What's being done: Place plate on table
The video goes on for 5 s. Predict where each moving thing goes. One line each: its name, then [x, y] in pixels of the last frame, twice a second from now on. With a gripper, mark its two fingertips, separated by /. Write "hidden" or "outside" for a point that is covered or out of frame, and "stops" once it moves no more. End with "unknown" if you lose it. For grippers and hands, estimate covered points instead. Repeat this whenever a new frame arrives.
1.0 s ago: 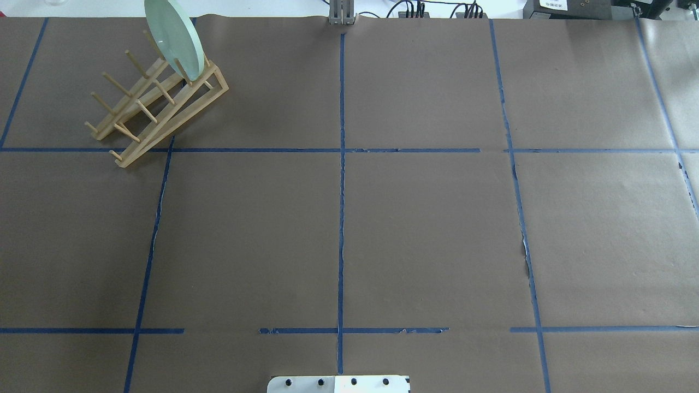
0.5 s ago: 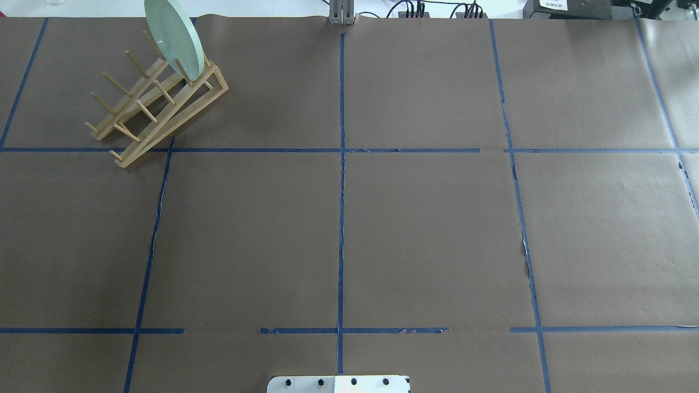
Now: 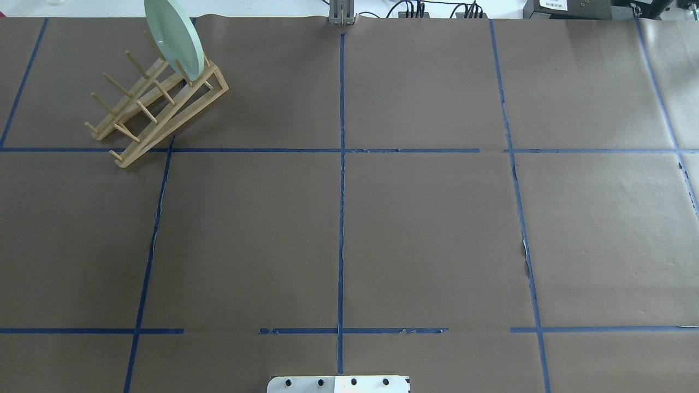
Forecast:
pale green plate: [175, 35] [175, 35] [175, 35] [175, 35] [175, 35] [173, 31] [176, 26] [203, 41] [229, 56] [255, 141] [245, 221]
black robot gripper: outside outside outside [109, 23]/[101, 18] [152, 13]/[146, 8] [161, 13]/[157, 9] [164, 4]/[162, 1] [195, 8]/[195, 5] [225, 13]/[228, 9] [262, 112]/[265, 114] [270, 195]/[271, 199]

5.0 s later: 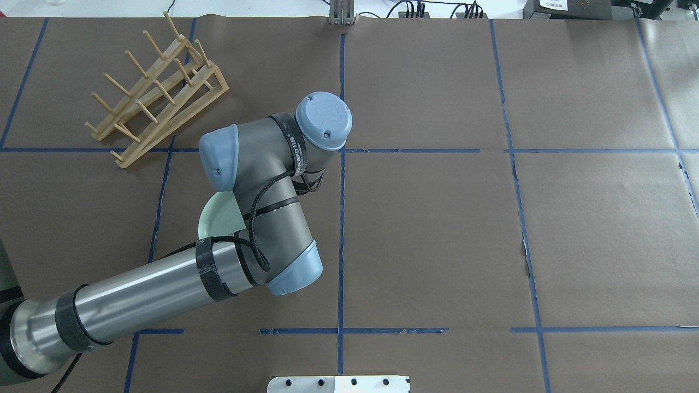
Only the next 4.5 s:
black robot gripper: [270, 201]/[271, 205] [275, 210]/[276, 217] [230, 166]/[235, 172] [181, 117]/[189, 121] [100, 74]/[90, 61] outside outside outside outside outside

